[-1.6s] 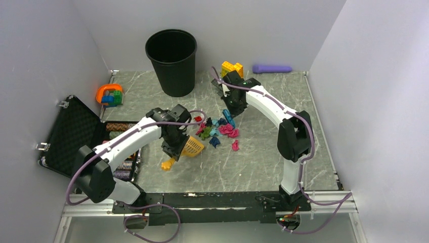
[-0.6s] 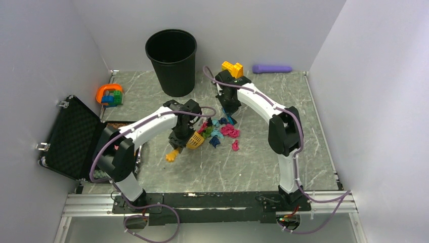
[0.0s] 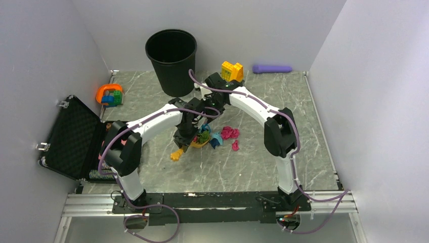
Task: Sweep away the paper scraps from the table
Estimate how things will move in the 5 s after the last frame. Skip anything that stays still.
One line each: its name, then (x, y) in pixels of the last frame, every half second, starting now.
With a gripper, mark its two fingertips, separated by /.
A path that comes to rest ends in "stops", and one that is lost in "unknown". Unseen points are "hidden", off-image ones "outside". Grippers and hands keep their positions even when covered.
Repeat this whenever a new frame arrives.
yellow slotted scoop: (193, 144) (195, 145) (197, 145) (197, 147) (198, 148) (199, 142) (200, 135) (202, 126) (200, 97) (194, 59) (184, 56)
blue hand brush: (207, 124) (216, 121) (225, 117) (223, 116) (214, 120) (216, 116) (218, 113) (238, 98) (250, 96) (250, 101) (247, 104)
dark blue paper scrap: (214, 143) (216, 144) (218, 144) (220, 147) stops
light blue paper scrap: (217, 138) (220, 139) (222, 140) (224, 142) stops
green paper scrap: (204, 137) (207, 138) (211, 139) (212, 141) (211, 141) (209, 135) (207, 128) (209, 120) (207, 90) (198, 50) hidden
narrow magenta paper scrap: (196, 138) (199, 139) (202, 139) (202, 141) (202, 143) hidden hidden hidden hidden (188, 52) hidden
small teal paper scrap: (206, 130) (210, 129) (215, 129) (216, 129) (214, 131) hidden hidden hidden hidden (193, 48) (176, 49)
robot's left gripper: (183, 150)/(185, 151) (186, 150)/(189, 152) (188, 149)/(190, 151) (188, 155)/(191, 157) (187, 156)/(190, 158) (185, 151)/(188, 153) (188, 141)/(191, 143) (189, 137)/(192, 139) (193, 107)/(196, 108) (186, 70)/(189, 70) (184, 69)/(185, 67)
robot's right gripper: (208, 122)/(208, 122) (219, 122)/(220, 122) (227, 120)/(227, 120) (233, 109)/(233, 109) (214, 123)/(215, 123) (214, 128)/(215, 128) (221, 113)/(222, 113) (241, 97)/(241, 97) (256, 98)/(257, 98) (254, 102)/(255, 102) (252, 105)/(253, 105)

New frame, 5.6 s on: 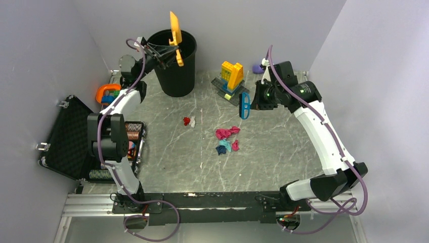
yellow slotted scoop: (176, 36) (174, 49) (178, 43) (172, 43) (162, 70) (173, 101) (191, 113) (191, 116) (190, 118) (189, 122) (191, 131)
blue hand brush: (247, 105) (246, 106) (232, 105) (207, 110) (196, 119) (212, 117) (226, 112) (217, 139) (217, 153) (223, 142) (233, 128)
dark blue paper scrap: (221, 150) (221, 150) (221, 150) (221, 150) (221, 150) (221, 150) (221, 150) (222, 151) hidden hidden (223, 134)
red paper scrap: (186, 121) (186, 121) (186, 121) (187, 121) (188, 121) hidden (229, 122) hidden hidden hidden (228, 121)
white paper scrap: (192, 122) (192, 122) (192, 122) (192, 122) (199, 124) (213, 126) (225, 126) hidden hidden hidden (221, 125)
robot's left gripper: (180, 50)/(178, 47) (178, 60)/(176, 57) (181, 55)/(180, 52) (174, 54)/(175, 52) (159, 95)/(162, 94) (174, 117)/(176, 116) (183, 127)/(186, 127) (183, 130)/(186, 131) (182, 131)/(185, 131) (179, 134)/(182, 134) (180, 143)/(183, 144)
robot's right gripper: (252, 107)/(253, 107) (251, 107)/(252, 107) (243, 108)/(243, 108) (206, 108)/(207, 108) (195, 118)/(196, 118) (223, 124)/(223, 124) (232, 108)/(232, 109) (223, 141)/(223, 140) (224, 155)/(225, 155) (225, 135)/(226, 134) (225, 126)/(225, 126)

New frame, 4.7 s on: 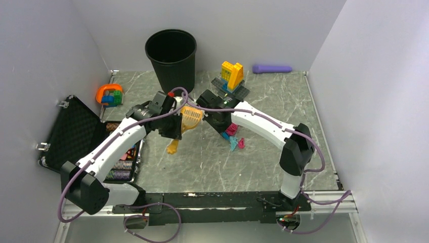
yellow slotted scoop: (188, 125) (194, 136) (198, 143) (203, 142) (203, 142) (203, 140) (206, 137) (208, 135) (208, 117) (194, 74) (180, 48)
blue hand brush: (226, 134) (239, 124) (247, 122) (241, 121) (225, 122) (219, 122) (222, 121) (233, 114) (249, 110) (257, 112) (254, 110)
large pink paper scrap: (231, 129) (231, 128) (232, 128) (231, 128) (221, 130) (217, 133) (217, 131) (216, 127) (215, 108) (198, 63) (177, 41)
dark blue paper scrap: hidden (223, 134) (221, 138) (223, 139) (221, 142) (217, 149) (215, 153) stops
red paper scrap: hidden (228, 121) (228, 120) (228, 120) (218, 123) hidden hidden hidden hidden (209, 121) (209, 121)
white paper scrap: hidden (221, 125) (222, 125) (221, 125) hidden hidden hidden hidden hidden (190, 64) hidden
robot's left gripper: (178, 138)/(181, 138) (183, 145)/(186, 146) (185, 153)/(188, 154) (193, 149)/(196, 151) (195, 146)/(198, 148) (194, 150)/(196, 152) (198, 143)/(201, 145) (198, 142)/(201, 143) (199, 128)/(202, 129) (189, 82)/(192, 82) (179, 63)/(179, 60)
robot's right gripper: (223, 130)/(223, 129) (236, 121)/(236, 120) (249, 114)/(250, 114) (240, 117)/(241, 116) (222, 122)/(223, 122) (222, 125)/(223, 125) (226, 122)/(227, 122) (234, 115)/(234, 114) (258, 109)/(259, 109) stops

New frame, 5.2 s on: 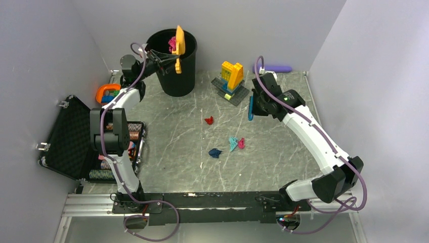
yellow slotted scoop: (180, 46) (178, 38) (189, 49) (192, 72) (181, 92) (163, 105) (160, 118) (180, 126) (190, 138) (195, 154) (201, 164)
blue hand brush: (252, 108) (229, 107) (214, 112) (222, 116) (223, 128) (219, 149) (235, 131) (253, 133) (248, 141) (240, 134) (247, 125)
small pink paper scrap: (241, 143) (241, 143) (241, 143) (241, 143) (241, 143) (241, 143) (242, 143) (242, 143) (238, 141) (231, 136) (231, 135)
dark blue paper scrap: (215, 153) (215, 153) (215, 153) (215, 153) (217, 153) (220, 151) (229, 140) (222, 146) stops
light blue paper scrap: (233, 143) (233, 143) (233, 143) (233, 143) (233, 143) (233, 143) (236, 142) (235, 142) (232, 140) (227, 137) (227, 137)
red paper scrap: (209, 121) (209, 121) hidden (230, 128) hidden hidden (231, 128) stops
robot's left gripper: (180, 59)/(179, 57) (179, 53)/(177, 50) (190, 65)/(190, 63) (188, 92)/(189, 90) (179, 105)/(181, 104) (159, 120)/(162, 119) (156, 131)/(159, 130) (177, 134)/(180, 134) (180, 148)/(183, 149) (183, 162)/(186, 163) (189, 171)/(192, 172)
robot's right gripper: (255, 110)/(256, 110) (232, 109)/(233, 109) (211, 109)/(212, 109) (233, 117)/(233, 117) (214, 142)/(214, 142) (224, 143)/(225, 143) (239, 127)/(240, 127) (256, 129)/(257, 130) (251, 140)/(252, 140) (240, 127)/(241, 127) (250, 122)/(250, 122)

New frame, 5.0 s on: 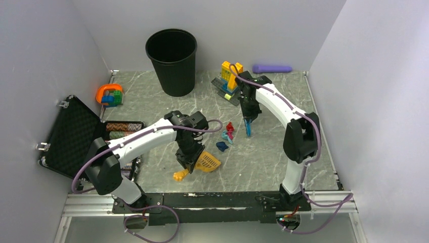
yellow slotted scoop: (200, 164) (203, 162) (206, 158) (208, 153) (208, 146) (213, 125) (206, 98) (187, 70) (168, 42) (176, 45) (198, 54)
blue hand brush: (248, 126) (235, 122) (221, 129) (223, 133) (232, 123) (246, 115) (253, 112) (252, 110) (252, 109) (246, 107) (234, 103)
small pink paper scrap: (231, 135) (231, 135) (220, 138) (213, 142) (216, 133) (218, 111) (206, 86) (181, 64) (156, 42) hidden hidden
dark blue paper scrap: (222, 146) (222, 146) (221, 148) (215, 151) (213, 149) hidden hidden hidden (160, 40) hidden hidden
light blue paper scrap: (227, 137) (227, 137) (220, 142) (213, 146) (214, 138) (217, 118) (207, 93) (185, 70) (164, 47) hidden hidden
red paper scrap: (230, 127) (230, 127) hidden hidden hidden hidden hidden hidden (159, 45) hidden hidden
robot's left gripper: (189, 170)/(191, 172) (191, 169)/(194, 170) (195, 165)/(198, 166) (197, 160)/(200, 162) (196, 160)/(199, 162) (198, 147)/(201, 149) (196, 98)/(199, 99) (187, 65)/(188, 63) (174, 55)/(173, 52) (173, 55)/(172, 52) (188, 64)/(189, 63)
robot's right gripper: (250, 122)/(250, 122) (237, 119)/(237, 119) (224, 127)/(224, 126) (225, 129)/(226, 129) (236, 122)/(237, 121) (250, 113)/(250, 113) (255, 109)/(256, 109) (256, 110)/(257, 110) (255, 110)/(256, 110) (254, 109)/(255, 109) (239, 107)/(239, 107)

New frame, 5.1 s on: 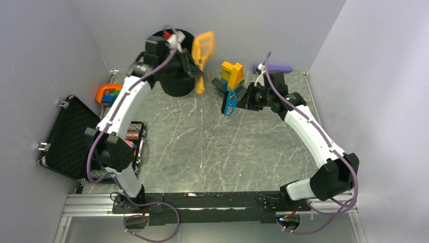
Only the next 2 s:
yellow slotted scoop: (202, 56) (201, 122) (199, 130) (198, 132) (197, 132)
blue hand brush: (231, 103) (239, 113) (238, 125) stops
robot's left gripper: (201, 75)/(203, 74) (191, 132)/(194, 133) (185, 132)/(199, 136) (182, 116)/(200, 122) (169, 122)/(188, 125)
robot's right gripper: (238, 105)/(239, 105) (247, 115)/(247, 116) (243, 117)/(257, 127) (251, 103)/(267, 109) (263, 104)/(280, 108)

